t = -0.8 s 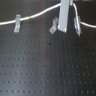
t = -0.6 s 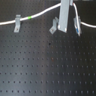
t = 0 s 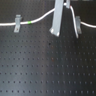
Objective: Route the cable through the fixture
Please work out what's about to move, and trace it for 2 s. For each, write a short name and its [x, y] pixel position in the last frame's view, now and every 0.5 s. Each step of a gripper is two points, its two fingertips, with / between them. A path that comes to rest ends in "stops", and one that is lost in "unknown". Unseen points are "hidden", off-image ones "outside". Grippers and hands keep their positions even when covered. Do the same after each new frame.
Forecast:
white cable with colored tape marks: [56, 8] [56, 12] [55, 12] [55, 12] [53, 13]
robot gripper: [68, 8]/[69, 6] [64, 14]/[65, 12] [58, 15]/[59, 12] [55, 15]/[56, 13] [52, 16]/[54, 13]

